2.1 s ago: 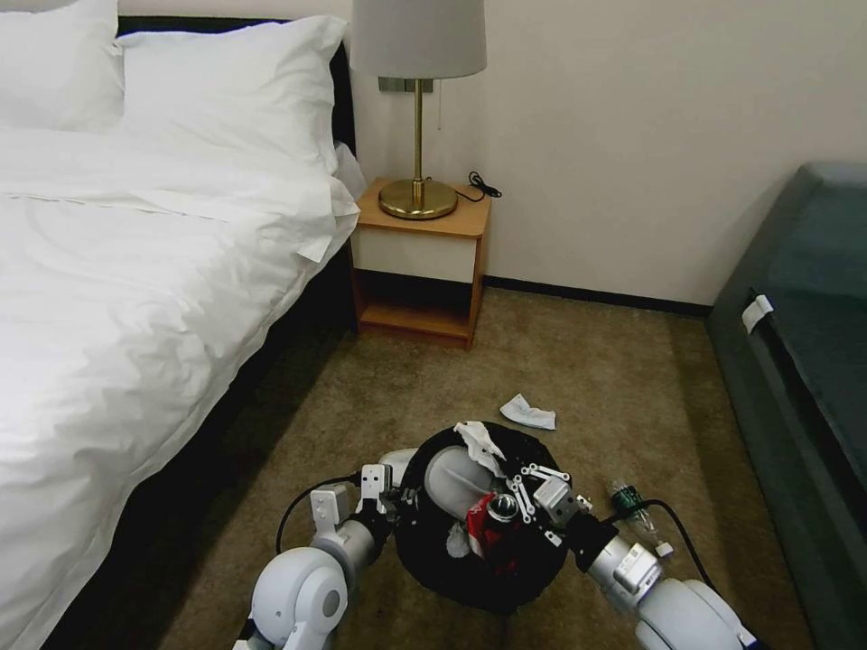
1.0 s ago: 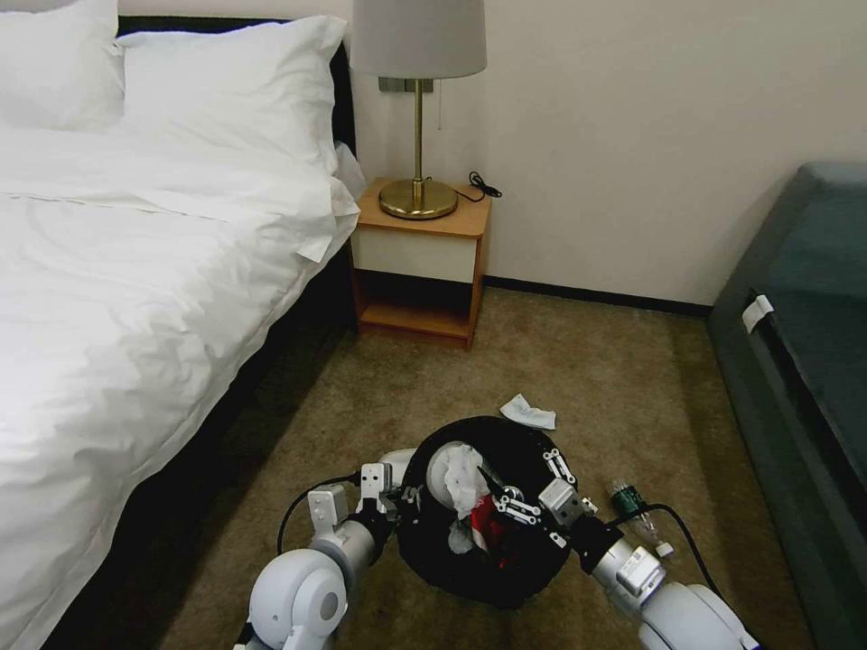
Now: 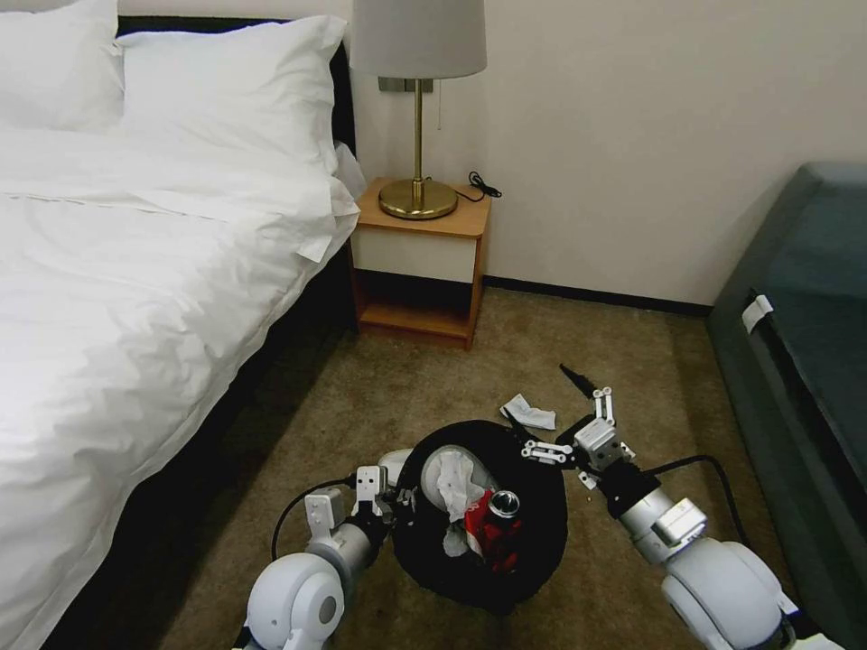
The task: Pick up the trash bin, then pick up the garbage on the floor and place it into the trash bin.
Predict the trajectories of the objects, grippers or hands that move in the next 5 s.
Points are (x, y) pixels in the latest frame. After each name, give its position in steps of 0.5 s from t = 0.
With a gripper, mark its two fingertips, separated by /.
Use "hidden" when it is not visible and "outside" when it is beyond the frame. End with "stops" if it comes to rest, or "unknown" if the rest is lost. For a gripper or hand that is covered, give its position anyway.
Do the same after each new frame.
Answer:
black trash bin: (480, 515) (474, 507) (469, 500) stops
crumpled white tissue: (455, 485) (449, 478) (443, 471) (444, 470) (443, 470) stops
robot's left gripper: (419, 483)/(419, 483) (403, 474)/(404, 474) (405, 470)/(405, 470) (407, 470)/(407, 470) (403, 469)/(403, 469) stops
robot's right gripper: (562, 372)/(505, 413) (639, 364)/(572, 383) (679, 421)/(619, 425) (676, 466)/(623, 473) (668, 478)/(618, 489) (667, 486)/(619, 499) (667, 482)/(621, 492) (647, 500)/(603, 508) (657, 510)/(612, 516) (649, 512)/(615, 517) (631, 508)/(619, 510)

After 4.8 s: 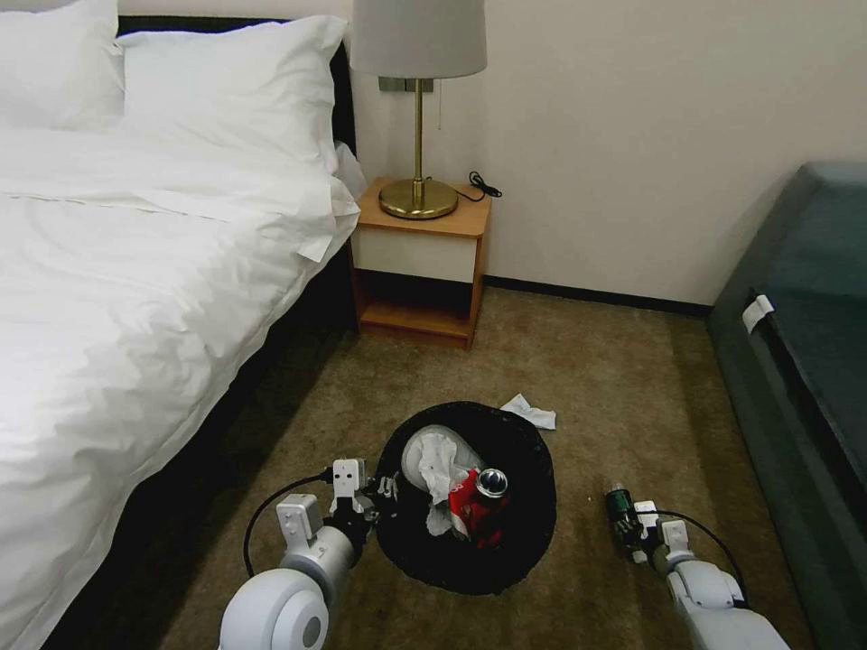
black trash bin: (466, 497) (469, 496) (463, 515) (467, 527) (480, 541) (481, 556) (476, 558) (468, 550) (461, 537) (463, 525) (464, 514)
crumpled white tissue: (438, 466) (440, 464) (439, 485) (444, 497) (458, 507) (463, 520) (461, 520) (455, 509) (448, 499) (443, 495) (438, 491)
plastic bottle with green label: (626, 521) (629, 509) (612, 437) (574, 379) (511, 404) (473, 428) (461, 436) (460, 436) (458, 440) (452, 431) (446, 423)
robot's left gripper: (399, 465)/(399, 465) (401, 464)/(401, 464) (402, 483)/(402, 483) (409, 498)/(409, 498) (424, 506)/(424, 506) (431, 506)/(431, 506) (432, 502)/(433, 502) (418, 488)/(418, 488) (412, 484)/(412, 484) stops
robot's right gripper: (634, 511)/(614, 514) (629, 501)/(622, 502) (613, 435)/(605, 437) (574, 381)/(566, 385) (519, 406)/(511, 411) (472, 445)/(464, 452) (463, 446)/(456, 451) (469, 440)/(461, 446) (465, 442)/(459, 446) (454, 428)/(449, 432) (450, 424)/(445, 428)

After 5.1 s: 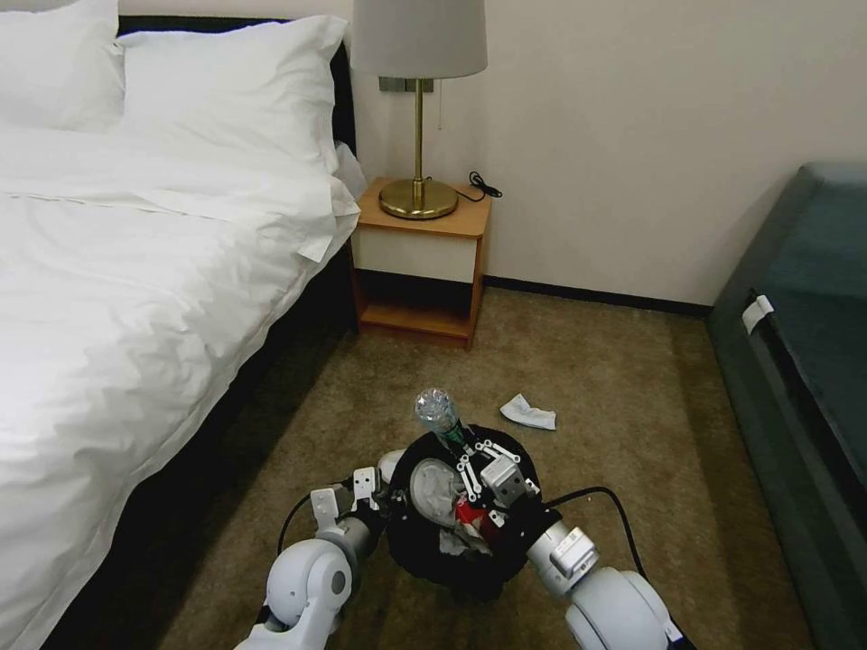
black trash bin: (465, 512) (462, 507) (459, 504) (451, 506) (439, 509) (441, 519) (437, 505) (421, 476) (410, 454) (413, 461) (414, 464)
crumpled white tissue: (438, 490) (432, 487) (427, 485) (419, 485) (408, 487) (411, 498) (407, 486) (394, 458) (384, 437) (386, 443) (386, 446)
plastic bottle with green label: (444, 421) (444, 428) (440, 441) (416, 507) (402, 524) (402, 535) (396, 523) (380, 496) (368, 475) (371, 481) (371, 484)
robot's left gripper: (408, 486)/(409, 486) (404, 483)/(404, 483) (402, 483)/(402, 483) (394, 488)/(394, 488) (381, 488)/(381, 488) (382, 500)/(382, 500) (380, 492)/(380, 492) (349, 446)/(349, 446) (346, 438)/(346, 438) (349, 442)/(349, 442) (349, 445)/(349, 445)
robot's right gripper: (449, 428)/(444, 432) (445, 447)/(440, 451) (461, 432)/(434, 453) (476, 422)/(423, 463) (474, 422)/(421, 463) (500, 377)/(443, 417) (591, 322)/(522, 352) (641, 367)/(571, 374) (613, 429)/(552, 428) (597, 434)/(538, 434) (599, 427)/(538, 430)

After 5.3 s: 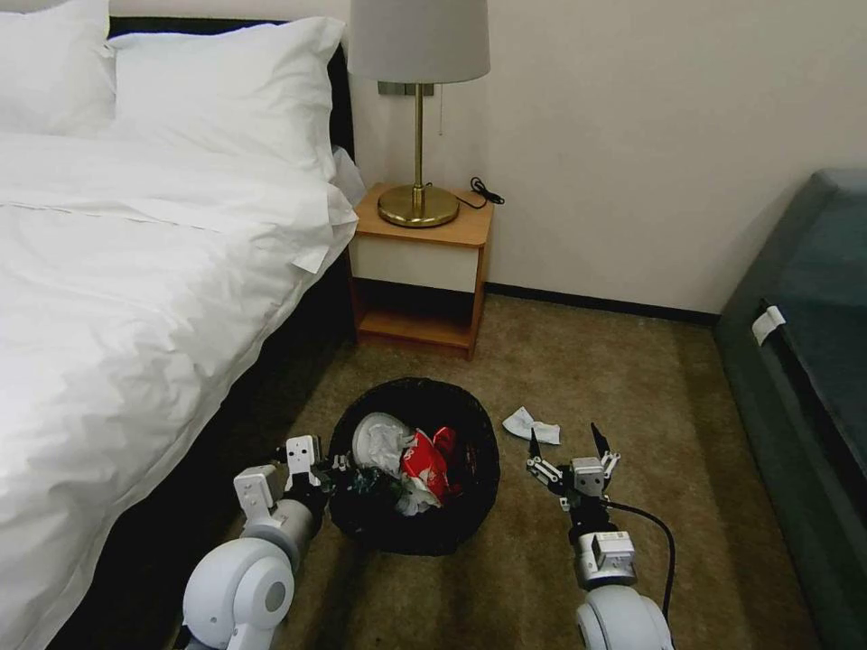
folded white tissue: (531, 427) (531, 428) (534, 445) (535, 450) (535, 450) (536, 457) stops
robot's right gripper: (592, 428)/(532, 432) (589, 427)/(530, 432) (582, 424)/(522, 435) (582, 425)/(522, 436) (582, 426)/(522, 436) (583, 422)/(523, 432) (583, 422)/(523, 432) (585, 420)/(527, 434) (598, 431)/(546, 443) (586, 431)/(540, 443) (564, 423)/(523, 440)

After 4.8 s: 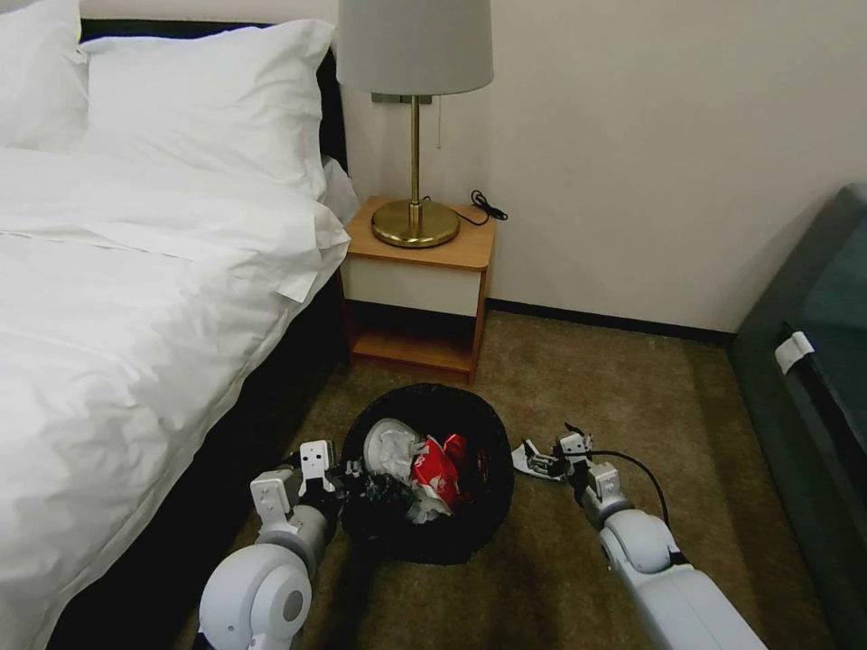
robot's right gripper: (568, 427)/(525, 442) (568, 430)/(527, 445) (561, 440)/(523, 455) (550, 444)/(514, 460) (549, 430)/(514, 446) (556, 440)/(521, 455) (561, 451)/(525, 464) (550, 460)/(529, 468) (540, 466)/(539, 467) (544, 464)/(544, 464) (550, 453)/(528, 462)

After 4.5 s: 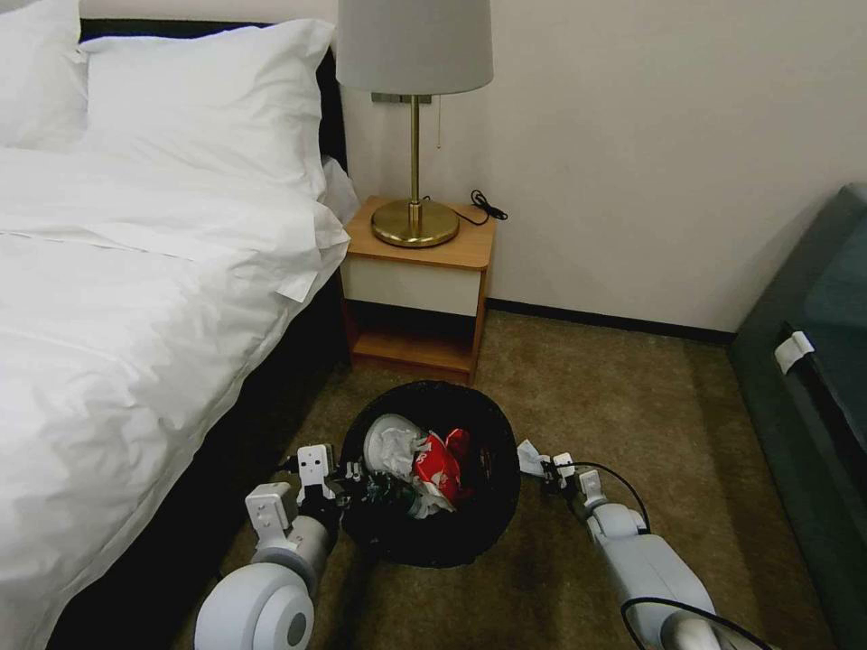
black trash bin: (429, 474) (431, 474) (432, 474) (432, 474) (432, 474) (432, 474) (432, 474) (433, 474) (428, 470) (437, 479) (448, 490)
crumpled white tissue: (397, 448) (397, 449) (398, 449) (398, 450) (398, 450) (398, 449) (398, 448) (399, 448) (394, 446) (405, 455) (421, 465)
plastic bottle with green label: (383, 492) (384, 492) (384, 492) (385, 492) (385, 492) (385, 491) (385, 490) (386, 490) (381, 487) (390, 496) (404, 507)
folded white tissue: (536, 462) (536, 462) (536, 462) (536, 462) (536, 461) (536, 460) (537, 461) (538, 463) (554, 452) (576, 411) (563, 365)
robot's left gripper: (360, 450)/(360, 450) (362, 450)/(362, 450) (362, 450)/(362, 450) (362, 451)/(362, 451) (362, 452)/(362, 451) (362, 449)/(362, 449) (362, 449)/(362, 449) (363, 449)/(363, 449) (358, 446)/(358, 446) (367, 453)/(367, 453) (385, 468)/(385, 468)
robot's right gripper: (544, 464)/(544, 464) (550, 453)/(528, 462) (557, 459)/(526, 481) (565, 453)/(533, 475) (570, 450)/(538, 472) (557, 456)/(536, 470) (547, 462)/(544, 464) (547, 465)/(547, 465) (559, 454)/(559, 454) (593, 434)/(593, 434) (569, 362)/(569, 362)

